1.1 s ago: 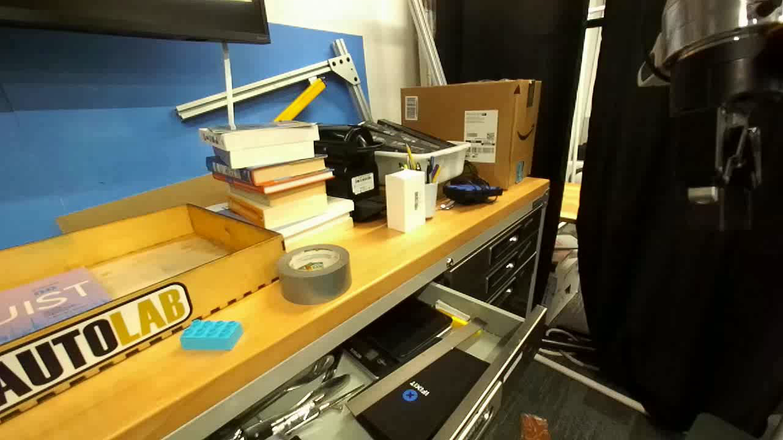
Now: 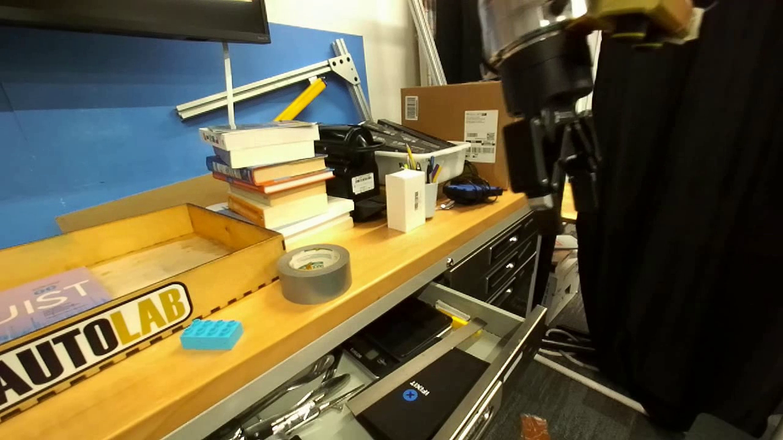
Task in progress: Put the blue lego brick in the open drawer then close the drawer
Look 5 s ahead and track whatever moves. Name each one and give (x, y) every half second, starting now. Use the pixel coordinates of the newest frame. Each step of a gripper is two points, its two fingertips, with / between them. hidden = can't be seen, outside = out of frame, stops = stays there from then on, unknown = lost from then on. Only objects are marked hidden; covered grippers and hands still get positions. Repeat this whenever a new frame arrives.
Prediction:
blue lego brick: (212, 335) (212, 335) (212, 335) (212, 333) (213, 329) (215, 324) (226, 324) (265, 322) (329, 314) (408, 320) (427, 334)
gripper: (588, 209)/(557, 232) (421, 254)/(376, 288) (320, 292)/(262, 327) (261, 325)/(193, 368) (234, 317)/(172, 361) (236, 292)/(182, 329) (229, 309)/(207, 325) (268, 309)/(246, 323) (335, 301)/(313, 313) (426, 310)/(406, 313) (464, 322)/(420, 329)

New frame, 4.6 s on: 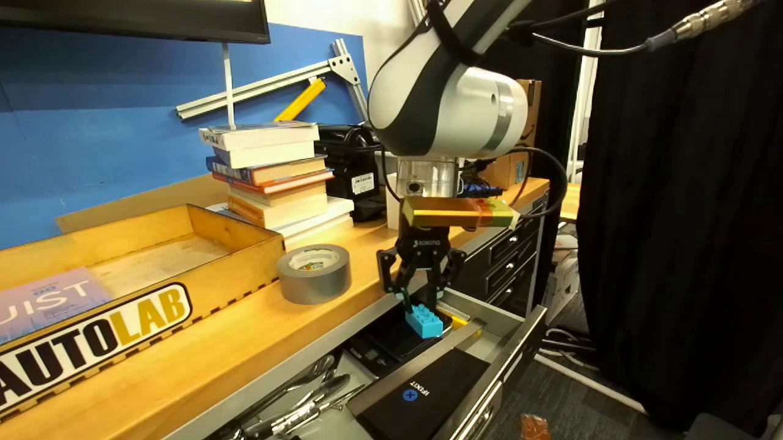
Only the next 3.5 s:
blue lego brick: (423, 321) (428, 337) (433, 352) (430, 358) (410, 346) (392, 335) (382, 329) hidden
metal tool drawer: (398, 381) (397, 381) (397, 381) (390, 379) (372, 372) (358, 367) (350, 363) (339, 360)
gripper: (431, 313)/(410, 316) (480, 324)/(430, 333) (560, 369)/(502, 384) (574, 394)/(515, 409) (532, 356)/(478, 361) (522, 326)/(472, 336) (500, 312)/(454, 330) (465, 306)/(422, 330)

